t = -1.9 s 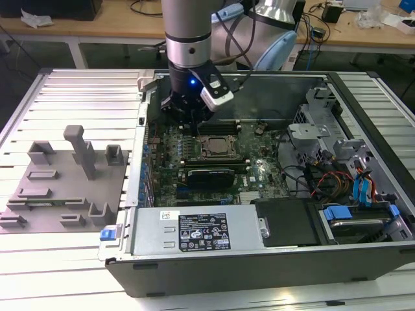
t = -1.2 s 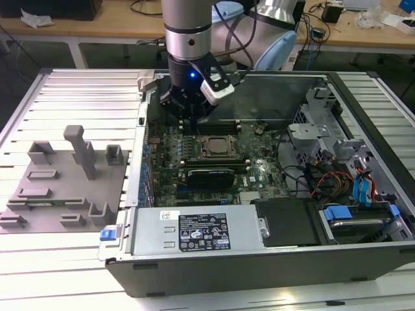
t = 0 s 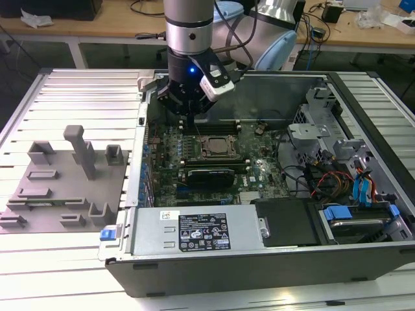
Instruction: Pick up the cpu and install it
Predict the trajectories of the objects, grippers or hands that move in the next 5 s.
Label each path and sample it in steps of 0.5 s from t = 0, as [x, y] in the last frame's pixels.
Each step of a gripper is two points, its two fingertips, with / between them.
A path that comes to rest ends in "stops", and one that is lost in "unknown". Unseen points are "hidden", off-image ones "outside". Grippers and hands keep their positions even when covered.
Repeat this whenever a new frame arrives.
thin metal CPU socket lever: [196, 127] [196, 127] [196, 127] [195, 127] [196, 127] [197, 127] [198, 126] [200, 125] [208, 128] [214, 130] [214, 130]
gripper: [190, 128]/[190, 128] [190, 127]/[190, 127] [189, 123]/[189, 123] [187, 123]/[187, 123] [186, 120]/[186, 120] [187, 119]/[186, 119] [190, 118]/[190, 118] [197, 118]/[197, 119] [205, 119]/[205, 119] [208, 119]/[208, 119] [209, 120]/[209, 120]

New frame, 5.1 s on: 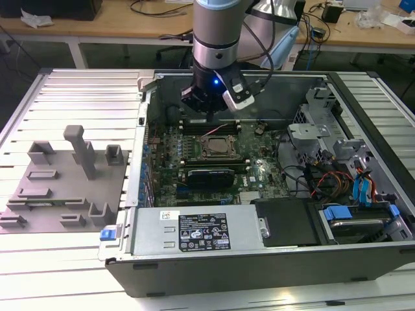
gripper: [209, 121]/[209, 121] [211, 124]/[210, 124] [212, 125]/[212, 125] [214, 126]/[214, 126] [216, 126]/[216, 126] [216, 130]/[216, 130] stops

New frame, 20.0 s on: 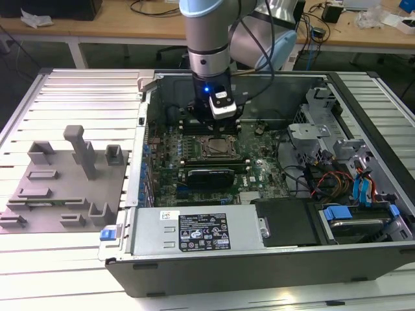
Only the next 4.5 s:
gripper: [217, 138]/[217, 138] [214, 138]/[214, 138] [214, 138]/[214, 138] [214, 137]/[214, 137] [215, 132]/[215, 132] [217, 130]/[217, 130] [222, 132]/[222, 132] [223, 136]/[223, 136] [222, 139]/[221, 139] [220, 140]/[220, 140]

